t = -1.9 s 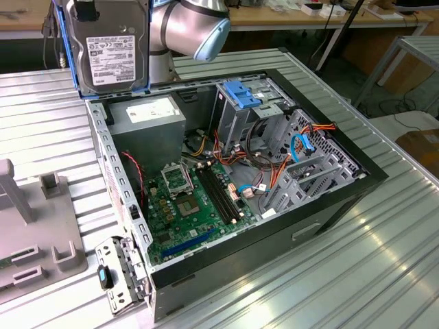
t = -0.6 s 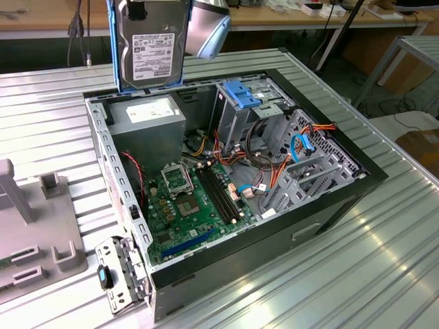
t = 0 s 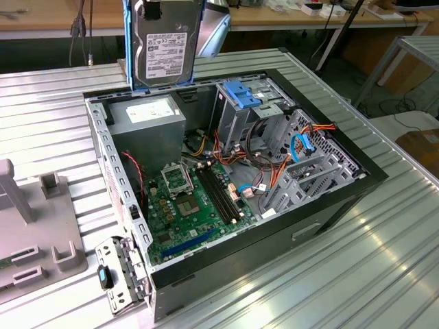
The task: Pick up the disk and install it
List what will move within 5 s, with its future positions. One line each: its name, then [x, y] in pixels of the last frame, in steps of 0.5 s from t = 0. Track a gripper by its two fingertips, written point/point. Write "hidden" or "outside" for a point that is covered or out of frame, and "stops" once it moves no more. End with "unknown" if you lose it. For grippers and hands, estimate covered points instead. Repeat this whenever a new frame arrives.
hard disk in blue caddy: [164, 39] [170, 39] [177, 38] [185, 38] [187, 38] [189, 37] [191, 37] [193, 37] stops
gripper: [149, 9]/[156, 19] [155, 8]/[162, 18] [159, 8]/[166, 18] [168, 8]/[175, 18] [169, 8]/[177, 18] [173, 8]/[181, 18] [175, 8]/[182, 18] [177, 8]/[184, 17] stops

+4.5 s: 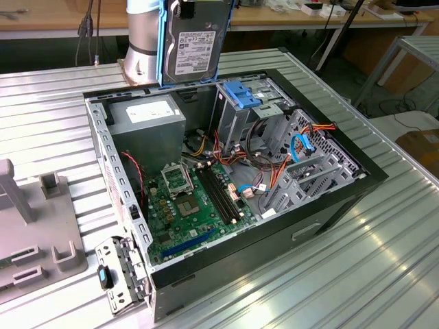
hard disk in blue caddy: [194, 37] [195, 37] [196, 37] [196, 37] [197, 37] [200, 38] [202, 38] [206, 44] [212, 51] [218, 59] [223, 65]
gripper: [179, 8]/[186, 17] [179, 8]/[186, 17] [181, 8]/[188, 17] [182, 8]/[189, 17] [182, 8]/[189, 17] [182, 8]/[189, 17] [185, 9]/[193, 19] [191, 15]/[199, 26] [197, 23]/[205, 33] [205, 32]/[214, 43] [209, 35]/[217, 47]

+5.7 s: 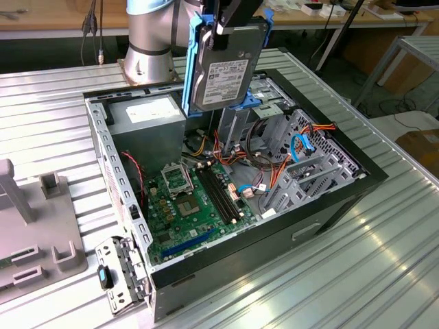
hard disk in blue caddy: [224, 66] [227, 68] [228, 69] [233, 69] [240, 68] [250, 66] [257, 66] [257, 66] [258, 66] [260, 65] [262, 65]
gripper: [210, 36]/[218, 48] [212, 39]/[221, 51] [213, 39]/[222, 51] [218, 39]/[227, 51] [227, 39]/[236, 50] [237, 38]/[246, 49] [245, 37]/[254, 48] [245, 37]/[255, 48] [245, 37]/[255, 48] [249, 37]/[258, 48] [250, 38]/[260, 49]

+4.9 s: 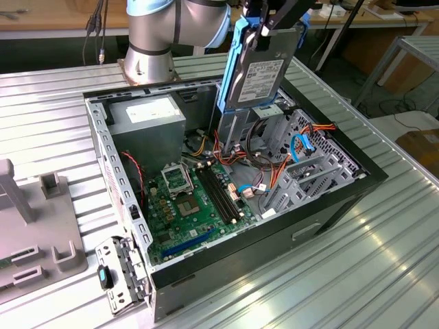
hard disk in blue caddy: [261, 65] [264, 65] [266, 65] [269, 65] [272, 65] [275, 64] [280, 64] [284, 66] [288, 71] [296, 80] [301, 84]
gripper: [250, 38]/[260, 49] [252, 38]/[261, 49] [254, 38]/[264, 49] [259, 37]/[269, 48] [263, 37]/[273, 48] [266, 37]/[276, 47] [271, 36]/[281, 47] [271, 36]/[281, 47] [279, 43]/[289, 54] [287, 50]/[298, 62] [297, 58]/[308, 71]

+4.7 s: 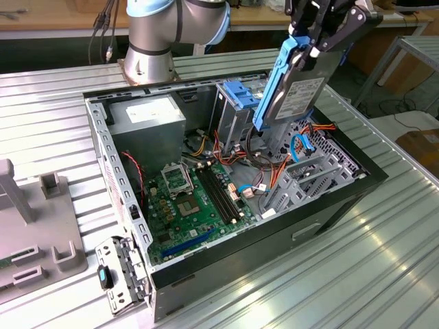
hard disk in blue caddy: [300, 83] [301, 84] [303, 86] [304, 87] [306, 87] [309, 87] [311, 87] [314, 87] stops
gripper: [292, 55]/[303, 66] [297, 58]/[308, 71] [297, 59]/[309, 71] [297, 59]/[309, 71] [298, 59]/[310, 71] [303, 58]/[314, 70] [305, 59]/[317, 71] [308, 58]/[320, 70] stops

